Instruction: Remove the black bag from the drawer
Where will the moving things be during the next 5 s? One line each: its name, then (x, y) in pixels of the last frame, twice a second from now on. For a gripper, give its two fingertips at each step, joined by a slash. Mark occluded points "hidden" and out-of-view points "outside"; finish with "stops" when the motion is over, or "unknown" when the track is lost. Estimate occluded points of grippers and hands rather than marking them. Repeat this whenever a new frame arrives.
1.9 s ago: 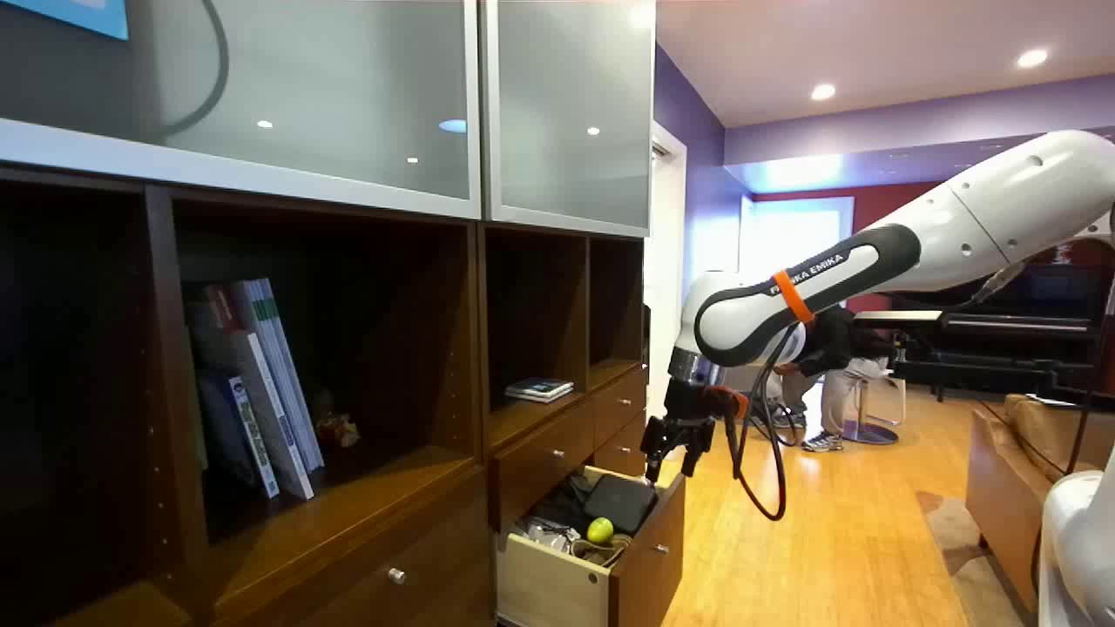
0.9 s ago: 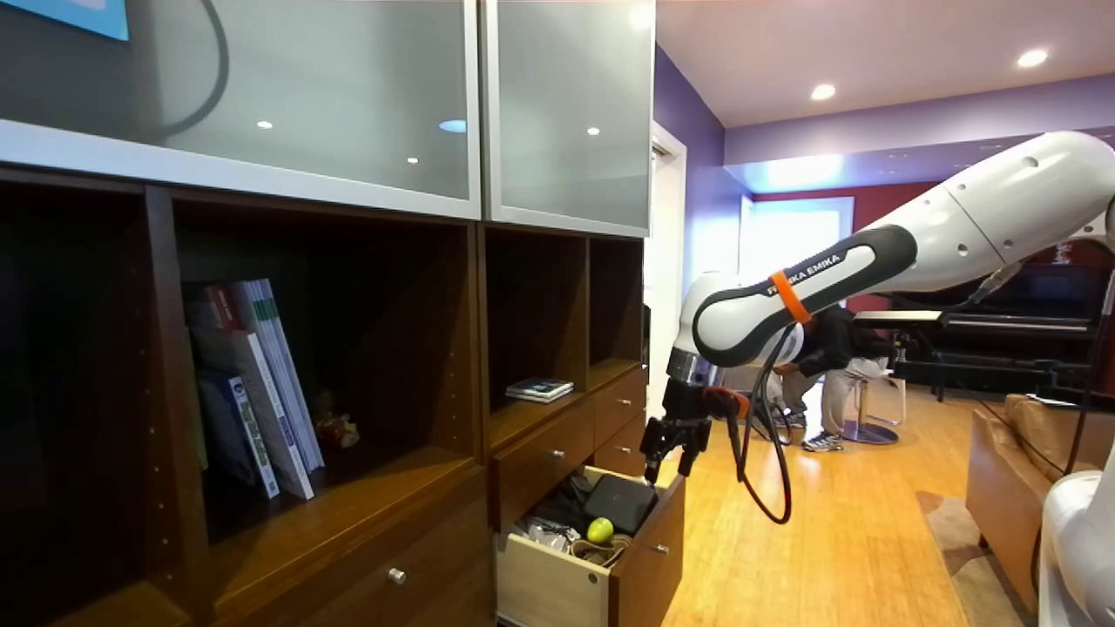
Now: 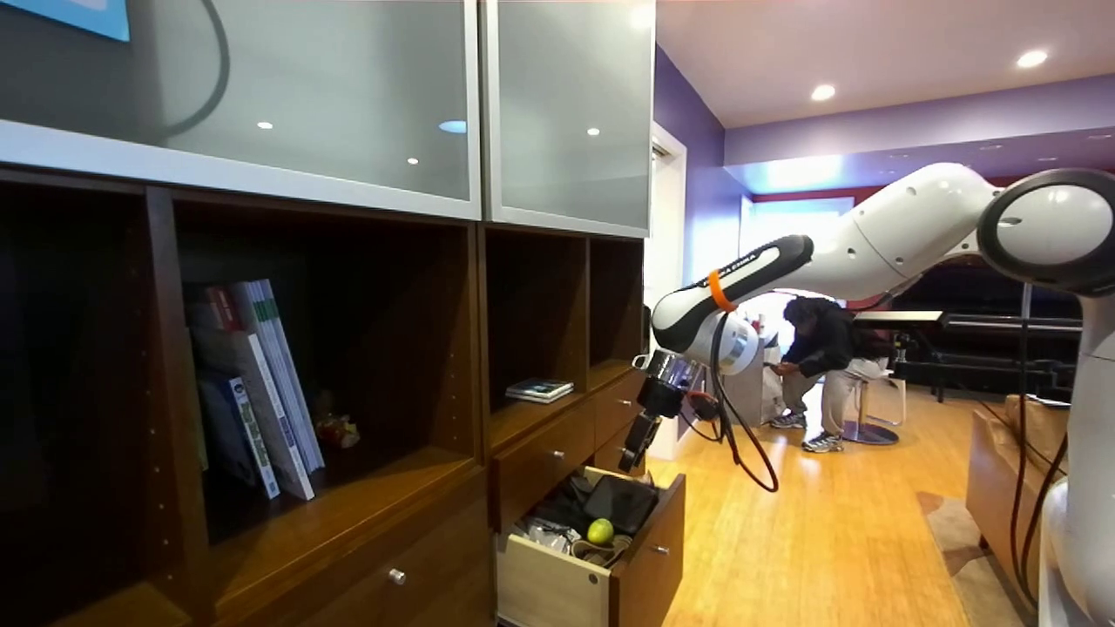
gripper: (634, 464)/(624, 470) (627, 472)/(620, 478) (616, 479)/(609, 486) (613, 488)/(608, 494) (619, 478)/(617, 477) (618, 468)/(620, 463) (625, 464)/(632, 454) (635, 473)/(644, 462) (620, 456)/(624, 454) (615, 456)/(615, 459) (629, 451)/(632, 462)

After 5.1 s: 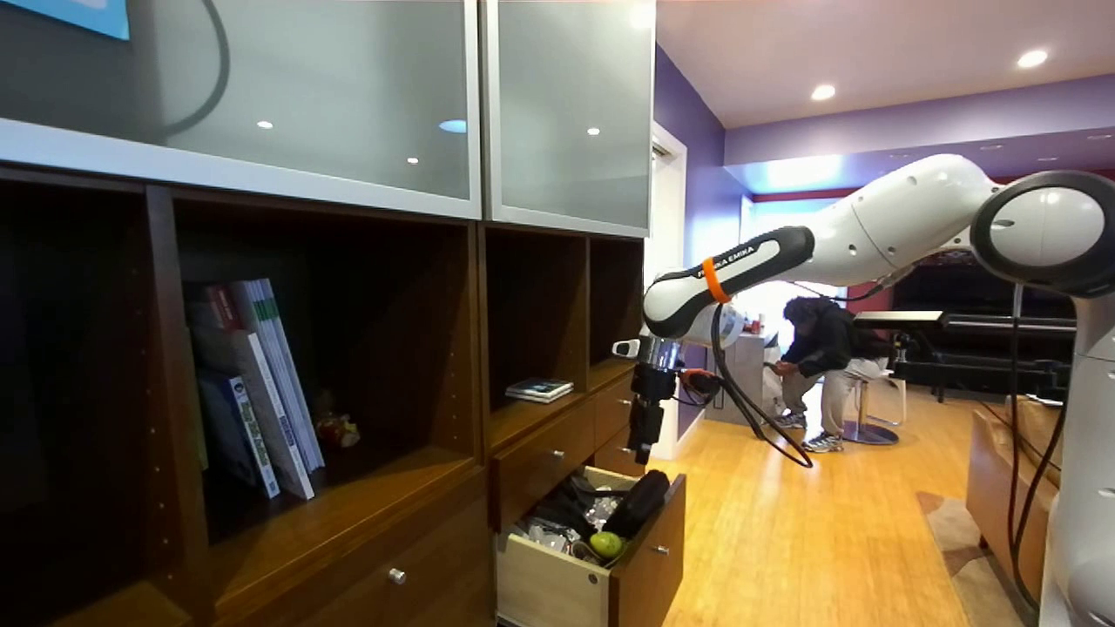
black bag: (638, 503) (638, 503) (638, 503) (638, 503) (638, 503) (635, 502) (631, 501) (628, 500) (627, 498) (620, 475) (592, 418)
gripper: (633, 449)/(641, 462) (640, 446)/(654, 464) (629, 441)/(654, 465) (628, 449)/(663, 471) (628, 461)/(668, 482) (629, 469)/(669, 491) (618, 460)/(656, 485) (618, 465)/(647, 486) (625, 474)/(644, 487) (634, 462)/(653, 474) (617, 402)/(630, 416)

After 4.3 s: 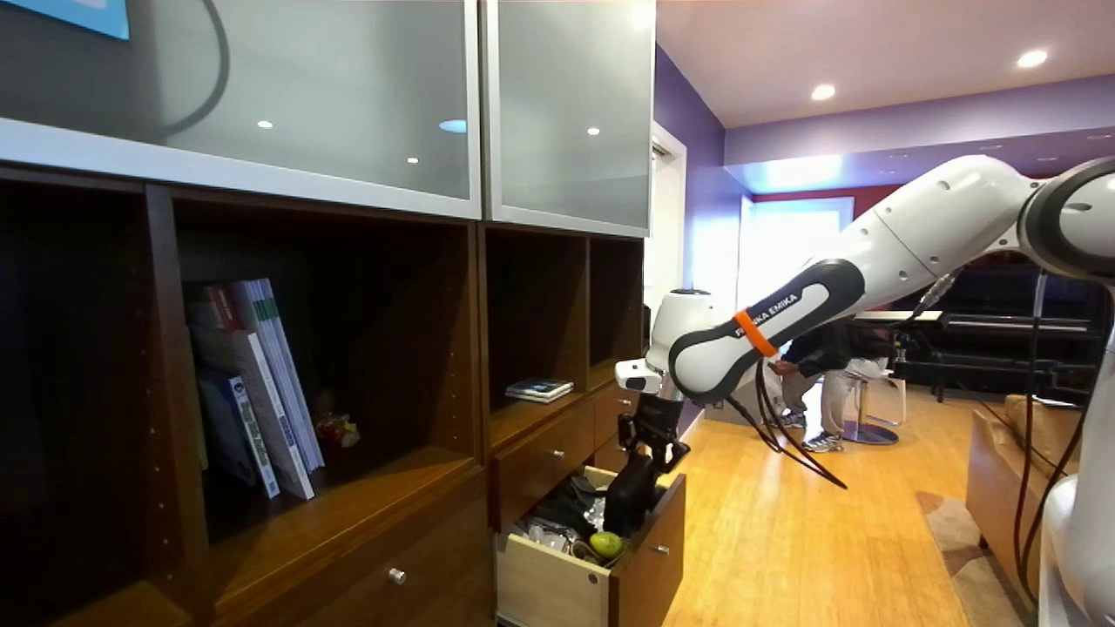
black bag: (629, 495) (602, 437) (574, 380) (554, 343) (547, 349) (541, 355) (536, 360) (534, 362) (531, 364) (528, 367) (526, 374)
gripper: (630, 470)/(649, 483) (626, 424)/(641, 437) (592, 356)/(600, 374) (564, 341)/(568, 361) (557, 343)/(559, 365) (555, 342)/(559, 364) (553, 342)/(556, 365) (554, 346)/(557, 368) (549, 354)/(553, 376) (545, 350)/(549, 371) (538, 356)/(542, 377)

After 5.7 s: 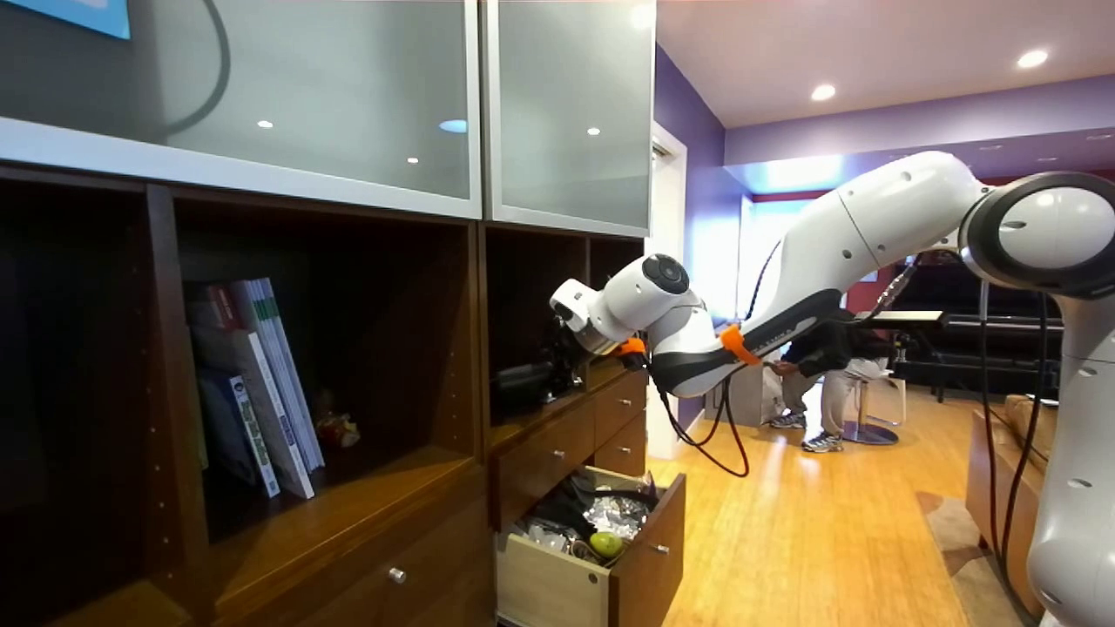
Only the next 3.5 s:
gripper: (534, 356)/(541, 389) (529, 353)/(538, 395) (514, 380)/(525, 420) (517, 372)/(528, 409) (528, 367)/(539, 396) (551, 369)/(564, 391) (595, 365)/(604, 384) (655, 362)/(662, 379)

